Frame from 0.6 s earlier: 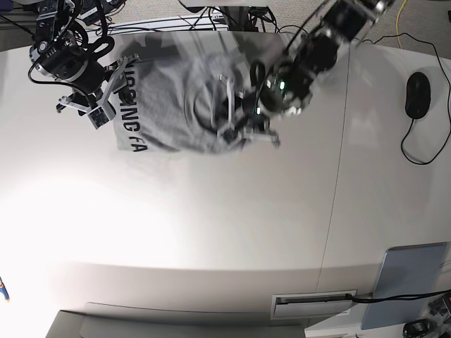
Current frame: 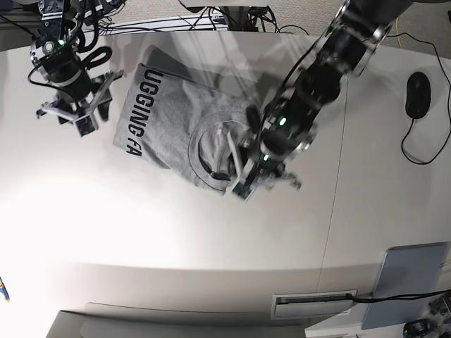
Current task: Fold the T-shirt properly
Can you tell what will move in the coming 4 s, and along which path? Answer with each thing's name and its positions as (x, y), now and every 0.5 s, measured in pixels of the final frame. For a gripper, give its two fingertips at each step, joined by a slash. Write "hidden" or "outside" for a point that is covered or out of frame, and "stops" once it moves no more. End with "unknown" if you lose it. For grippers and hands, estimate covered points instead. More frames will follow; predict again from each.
gray T-shirt with black lettering: (185, 129) (190, 133) (195, 137) (204, 145) stops
robot's left gripper: (249, 184)/(237, 177) (227, 101)/(216, 93) (231, 128)/(221, 121) (280, 168)/(268, 163) (287, 115)/(274, 109) (310, 31)/(298, 25) outside outside outside
robot's right gripper: (106, 114)/(91, 121) (106, 146)/(92, 151) (147, 117)/(135, 123) (170, 79)/(158, 87) (105, 41)/(91, 46) outside outside outside outside/(117, 0)

